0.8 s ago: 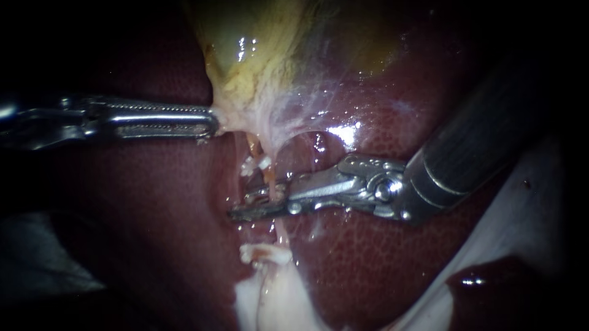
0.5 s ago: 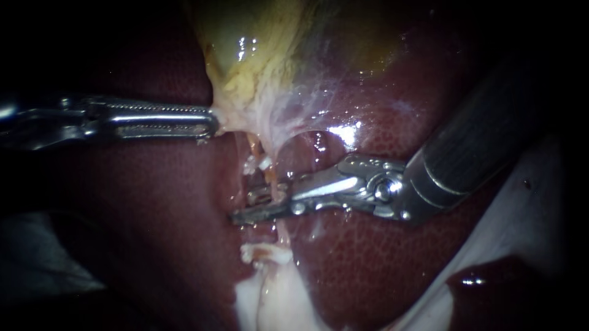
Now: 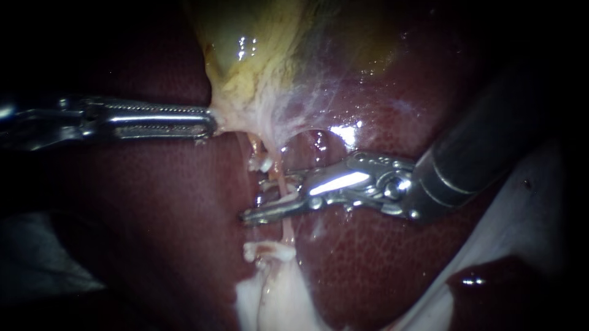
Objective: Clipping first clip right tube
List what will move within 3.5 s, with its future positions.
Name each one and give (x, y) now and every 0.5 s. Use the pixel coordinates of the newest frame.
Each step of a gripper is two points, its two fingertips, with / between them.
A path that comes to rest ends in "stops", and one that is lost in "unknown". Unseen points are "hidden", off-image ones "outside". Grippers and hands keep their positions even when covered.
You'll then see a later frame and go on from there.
white surgical clip: (275, 198) (288, 209) (300, 220) (267, 226) (260, 234) (258, 237) stops
thin pink tube: (284, 199) (281, 200) (277, 202) (268, 202) (267, 205) stops
right gripper: (260, 184)/(241, 218) (264, 196)/(259, 233) (268, 209)/(276, 248) (237, 214)/(239, 251) (230, 221)/(230, 260) (227, 227)/(228, 262) (224, 234)/(226, 260) (223, 240)/(225, 250)

